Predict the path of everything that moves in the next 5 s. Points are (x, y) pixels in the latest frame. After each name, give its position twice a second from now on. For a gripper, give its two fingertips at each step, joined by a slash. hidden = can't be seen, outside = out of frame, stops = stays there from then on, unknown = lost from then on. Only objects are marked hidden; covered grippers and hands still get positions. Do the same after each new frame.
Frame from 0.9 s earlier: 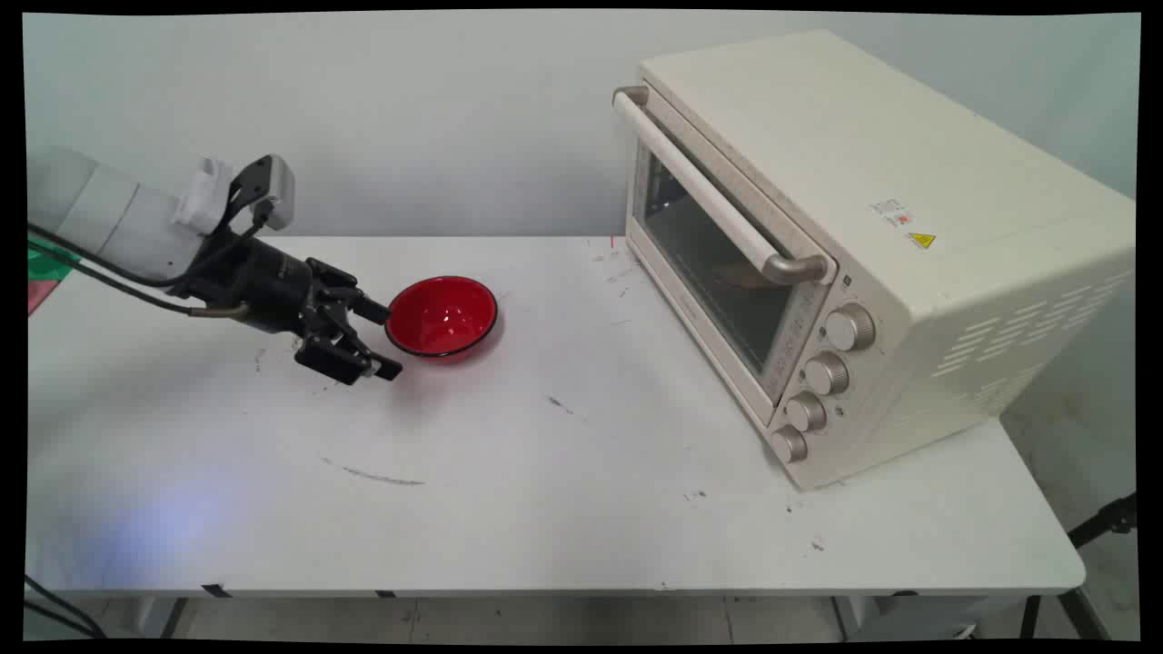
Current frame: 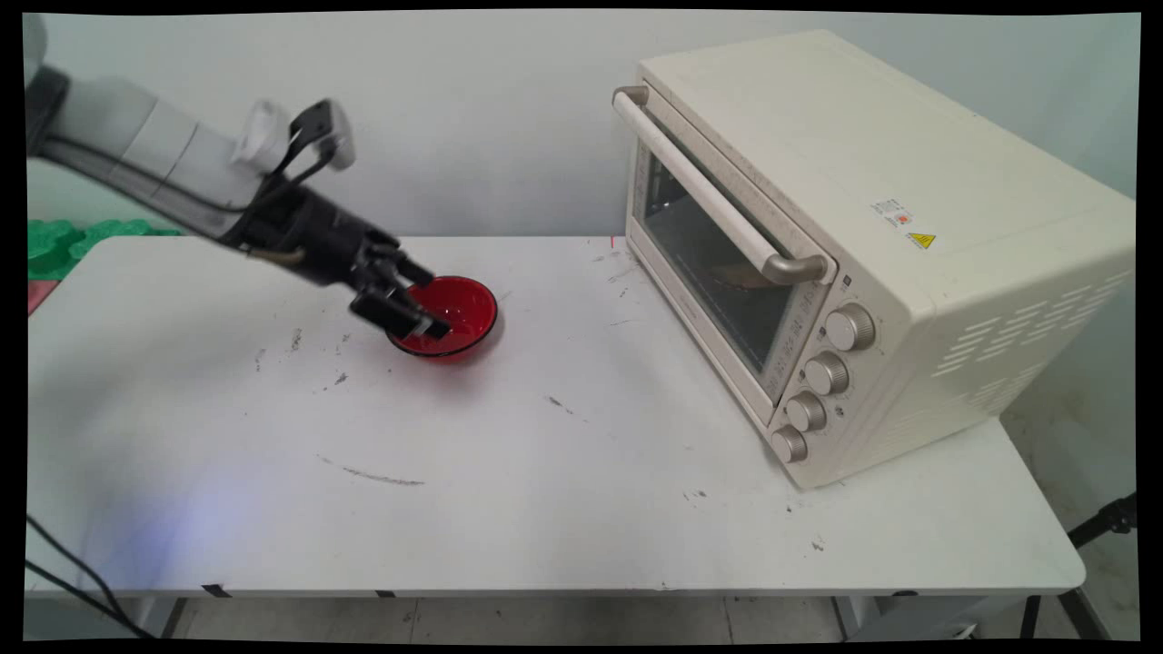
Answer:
toaster oven glass door with handle: (714, 247) (714, 247) (714, 247) (714, 247) (714, 247) (714, 247) (714, 247) (714, 247) (708, 250) (690, 256) (667, 267)
black robot gripper: (447, 332)/(433, 280) (531, 246)/(506, 200) (605, 208)/(583, 168) (679, 173)/(660, 140) (706, 156)/(687, 127) (704, 149)/(688, 124) (710, 152)/(693, 129) (712, 163)/(699, 146) (697, 177)/(690, 168) (666, 195)/(659, 185) (625, 223)/(618, 213)

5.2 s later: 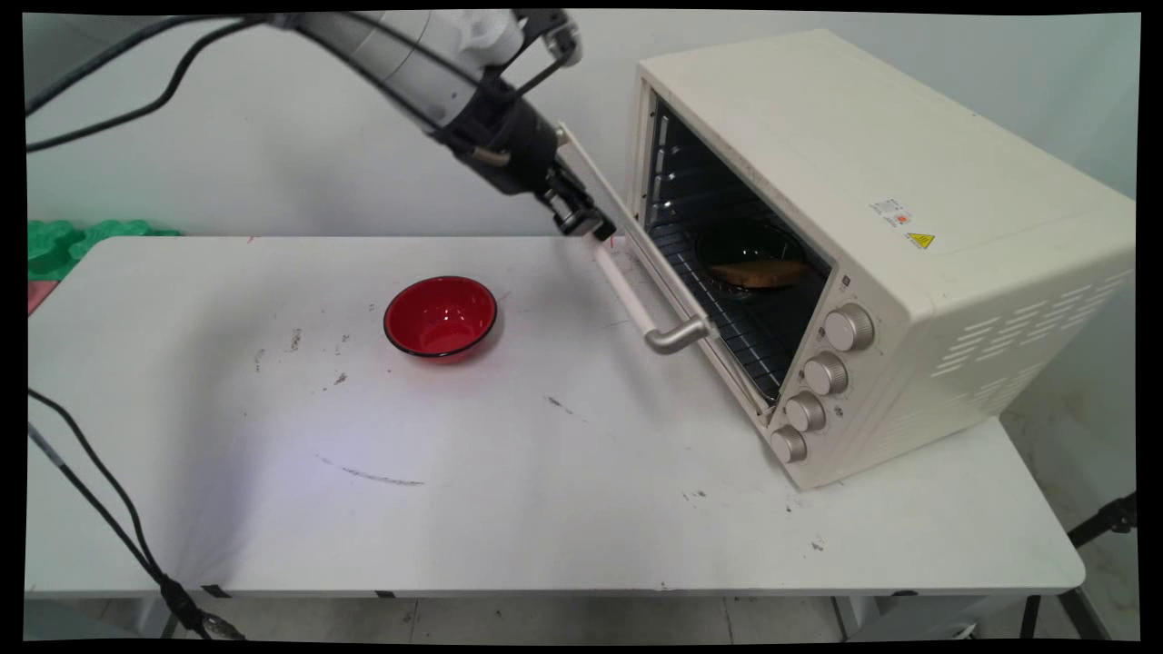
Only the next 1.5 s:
toaster oven glass door with handle: (658, 271) (640, 284) (629, 294) (621, 302)
black robot gripper: (609, 234)/(602, 223) (576, 262)/(570, 251) (555, 278)/(550, 267) (539, 288)/(535, 278)

